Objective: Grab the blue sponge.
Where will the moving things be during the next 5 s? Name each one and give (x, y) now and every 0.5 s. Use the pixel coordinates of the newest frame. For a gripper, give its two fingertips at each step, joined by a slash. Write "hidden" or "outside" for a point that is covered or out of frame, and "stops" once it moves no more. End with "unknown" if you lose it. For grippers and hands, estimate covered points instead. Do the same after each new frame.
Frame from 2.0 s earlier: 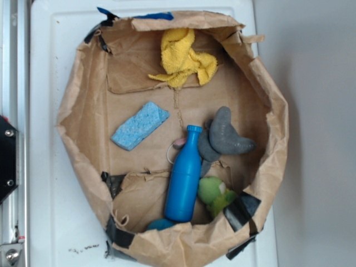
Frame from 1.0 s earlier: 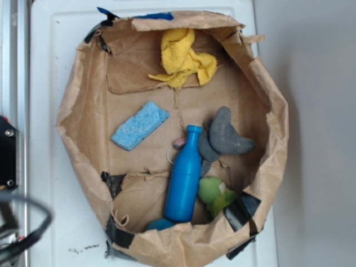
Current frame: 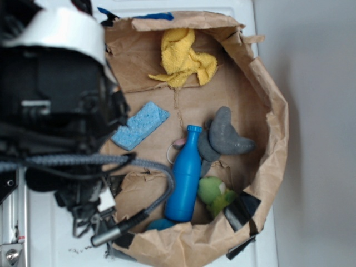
black robot gripper: (97, 136)/(93, 92) (114, 132)/(108, 87) (209, 117)/(200, 72) (184, 121)/(176, 78) (162, 127)/(155, 85) (155, 119)/(147, 78) (143, 107)/(133, 67) (136, 100)/(125, 61) (146, 115)/(137, 77) (157, 131)/(148, 92) (168, 146)/(160, 107)

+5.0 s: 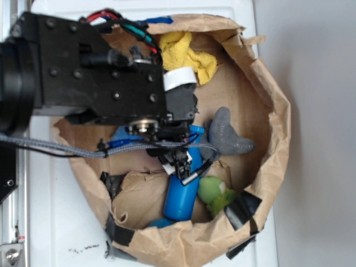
blue sponge: (140, 126) (140, 126) (140, 127) (136, 132) (136, 132) (131, 129) (122, 122) (123, 124) (123, 129) (123, 129) (125, 133)
blue plastic bottle: (184, 176) (189, 175) stops
green plush toy: (217, 197) (222, 194) stops
black robot gripper: (168, 146)/(160, 107) (170, 140)/(162, 103) (164, 135)/(154, 103) (160, 131)/(151, 95) (155, 123)/(145, 85) (147, 117)/(136, 81) (141, 114)/(131, 81) (146, 117)/(136, 86) (156, 124)/(148, 91) (149, 125)/(140, 89) (139, 144)/(128, 107)

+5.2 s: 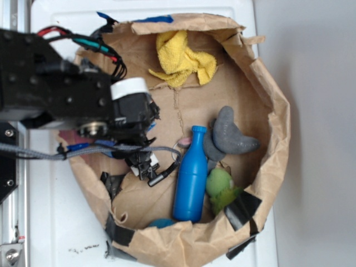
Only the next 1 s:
blue sponge: (125, 136) (129, 141) (131, 142)
black robot gripper: (135, 152)/(123, 116) (138, 154)/(129, 122) (141, 150)/(133, 123)

